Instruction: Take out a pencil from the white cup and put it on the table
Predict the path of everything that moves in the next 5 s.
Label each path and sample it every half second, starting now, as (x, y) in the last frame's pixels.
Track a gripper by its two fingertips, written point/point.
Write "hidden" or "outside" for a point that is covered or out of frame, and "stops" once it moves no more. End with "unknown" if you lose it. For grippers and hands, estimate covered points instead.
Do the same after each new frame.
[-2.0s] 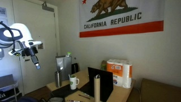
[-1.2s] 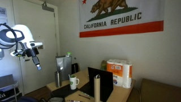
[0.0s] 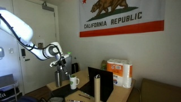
gripper: (68, 76)/(66, 74) (68, 76)/(66, 74) (70, 78)/(69, 75) (73, 78)/(72, 75) (74, 78)/(73, 77) (74, 77)/(74, 77) (74, 76)/(74, 76) (74, 77)/(73, 75) (73, 75)/(72, 74) (72, 76)/(71, 75) (71, 77)/(71, 77)

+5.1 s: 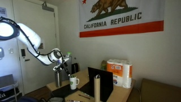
gripper: (71, 77)/(70, 77) (70, 77)/(70, 77) (70, 77)/(70, 76) (71, 76)/(70, 75) (71, 77)/(70, 76) (72, 76)/(72, 76) (73, 76)/(72, 76) (73, 76)/(71, 75) (73, 76)/(72, 75) (74, 76)/(73, 74) (74, 76)/(73, 74)

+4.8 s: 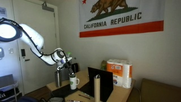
gripper: (74, 76)/(73, 74) (75, 76)/(74, 75) (76, 76)/(76, 76) (76, 77)/(75, 77) (76, 76)/(75, 75) (76, 73)/(74, 72) (75, 72)/(73, 71) (72, 76)/(71, 75) stops

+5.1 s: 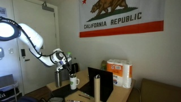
blue pencil: (73, 81) (74, 80) (75, 77) (75, 67) (77, 62) (76, 77) (76, 89) (77, 91) hidden hidden hidden
gripper: (73, 77)/(73, 76) (73, 75)/(73, 75) (74, 71)/(73, 70) (74, 60)/(74, 60) (76, 53)/(76, 53) (73, 71)/(72, 71) (72, 82)/(72, 82) (72, 85)/(71, 85) (72, 84)/(70, 85) (72, 76)/(69, 75) (70, 74)/(67, 72)

